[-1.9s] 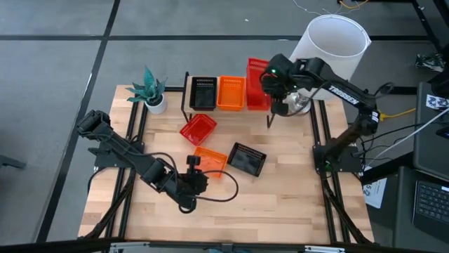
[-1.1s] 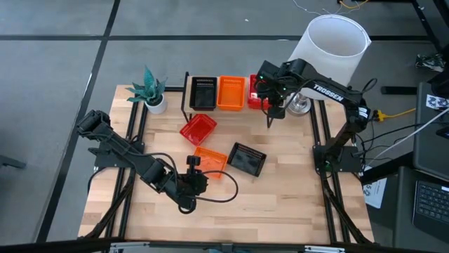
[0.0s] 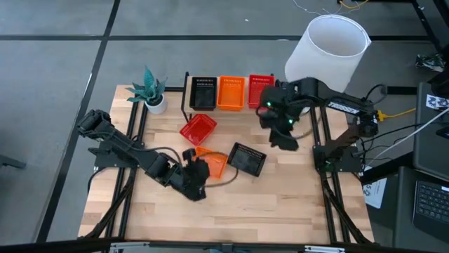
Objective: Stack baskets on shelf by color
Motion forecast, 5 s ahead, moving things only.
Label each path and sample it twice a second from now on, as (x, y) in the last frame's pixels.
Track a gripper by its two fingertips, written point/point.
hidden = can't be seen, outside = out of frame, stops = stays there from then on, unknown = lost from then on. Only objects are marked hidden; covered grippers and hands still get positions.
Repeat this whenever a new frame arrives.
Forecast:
orange plastic basket: (209, 162) (209, 162) (209, 163) (208, 164) (208, 163) (211, 164) (219, 153) (231, 109) (233, 81) (232, 86) (233, 87)
black plastic basket: (247, 160) (247, 160) (247, 160) (247, 160) (247, 160) (253, 163) (263, 169) stops
robot's left gripper: (211, 171)/(211, 175) (212, 167)/(213, 172) (216, 173)/(217, 178) (186, 172)/(188, 177) (182, 176)/(184, 182) (182, 176)/(184, 181) (183, 175)/(184, 181) (185, 170)/(187, 175) (187, 165)/(189, 170) stops
robot's right gripper: (271, 146)/(270, 142) (283, 159)/(281, 154) (272, 167)/(270, 163) (228, 176)/(226, 170) (223, 180)/(220, 176) (223, 176)/(222, 175) (223, 181)/(223, 181) (225, 122)/(225, 122) (228, 93)/(228, 93) (225, 99)/(225, 99) (227, 99)/(227, 97)

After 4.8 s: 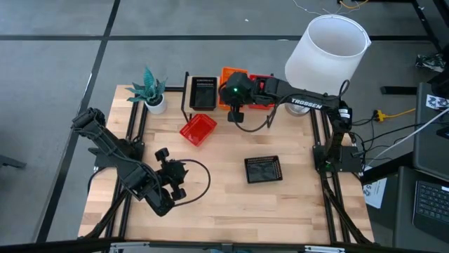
red plastic basket: (198, 129) (198, 129) (198, 129) (198, 129) (198, 129) (199, 129) (216, 151) (221, 159) (221, 159) (223, 158) (239, 143)
robot's left gripper: (187, 165)/(189, 170) (187, 165)/(189, 170) (187, 165)/(189, 170) (195, 152)/(198, 156) (194, 130)/(198, 133) (189, 130)/(192, 133) (227, 157)/(230, 161) (212, 162)/(214, 166) (189, 159)/(191, 164) stops
robot's right gripper: (227, 98)/(227, 98) (228, 102)/(228, 96) (252, 133)/(252, 126) (276, 178)/(273, 172) (293, 194)/(290, 188) (293, 199)/(290, 193) (293, 199)/(290, 193) (264, 188)/(263, 181) (235, 177)/(233, 171) (234, 170)/(232, 165) (241, 175)/(241, 175)

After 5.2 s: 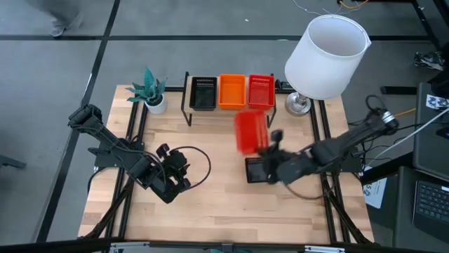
red plastic basket: (251, 131) (265, 79) (263, 84) (262, 88) (262, 92) stops
black plastic basket: (264, 169) (264, 169) (264, 169) (264, 169) (264, 169) (264, 169) (264, 169) (254, 167) (219, 159) (214, 158) (213, 158)
robot's left gripper: (189, 160)/(191, 165) (190, 157)/(192, 161) (190, 156)/(192, 160) (190, 156)/(192, 160) (190, 156)/(192, 160) (190, 156)/(192, 160) (190, 156)/(192, 160) (190, 156)/(193, 160) (199, 159)/(202, 164) (223, 164)/(227, 170) (226, 169)/(229, 175)
robot's right gripper: (254, 153)/(254, 153) (262, 100)/(262, 100) (263, 103)/(263, 103) (264, 104)/(264, 104) (264, 107)/(264, 103) (264, 107)/(264, 102) (275, 154)/(275, 149) (282, 177)/(282, 172) (258, 173)/(257, 167) (278, 162)/(278, 156) (285, 157)/(286, 151)

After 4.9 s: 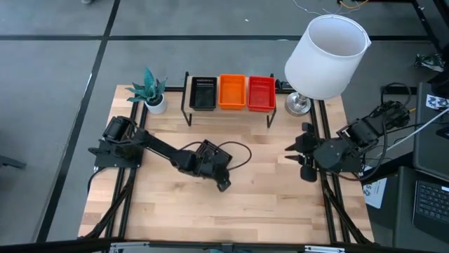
black plastic basket: (213, 158) (213, 157) (209, 143) (201, 105) (203, 87) (204, 87) (203, 88) stops
robot's left gripper: (225, 168)/(229, 173) (223, 171)/(225, 176) (222, 186)/(222, 186) (195, 121)/(195, 121) (202, 103)/(202, 103) (203, 102)/(203, 102) (199, 100)/(199, 101) (199, 98)/(199, 102) (201, 106)/(202, 110) (182, 128)/(184, 133) (180, 144)/(180, 148)
robot's right gripper: (285, 158)/(286, 151) (285, 158)/(285, 151) (286, 157)/(286, 151) (286, 157)/(287, 151) (288, 156)/(288, 150) (290, 159)/(290, 152) (290, 159)/(290, 153) (291, 158)/(292, 152) (291, 158)/(292, 152) (289, 172)/(289, 166) (288, 174)/(287, 168)

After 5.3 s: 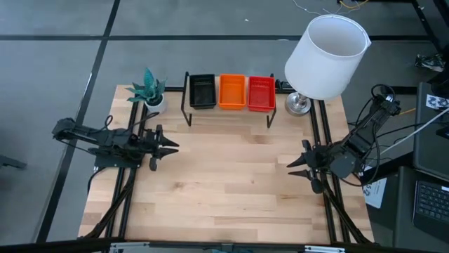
robot's right gripper: (288, 174)/(287, 168) (288, 173)/(287, 167) (283, 171)/(282, 165) (282, 166)/(280, 160) (287, 163)/(285, 157) stops

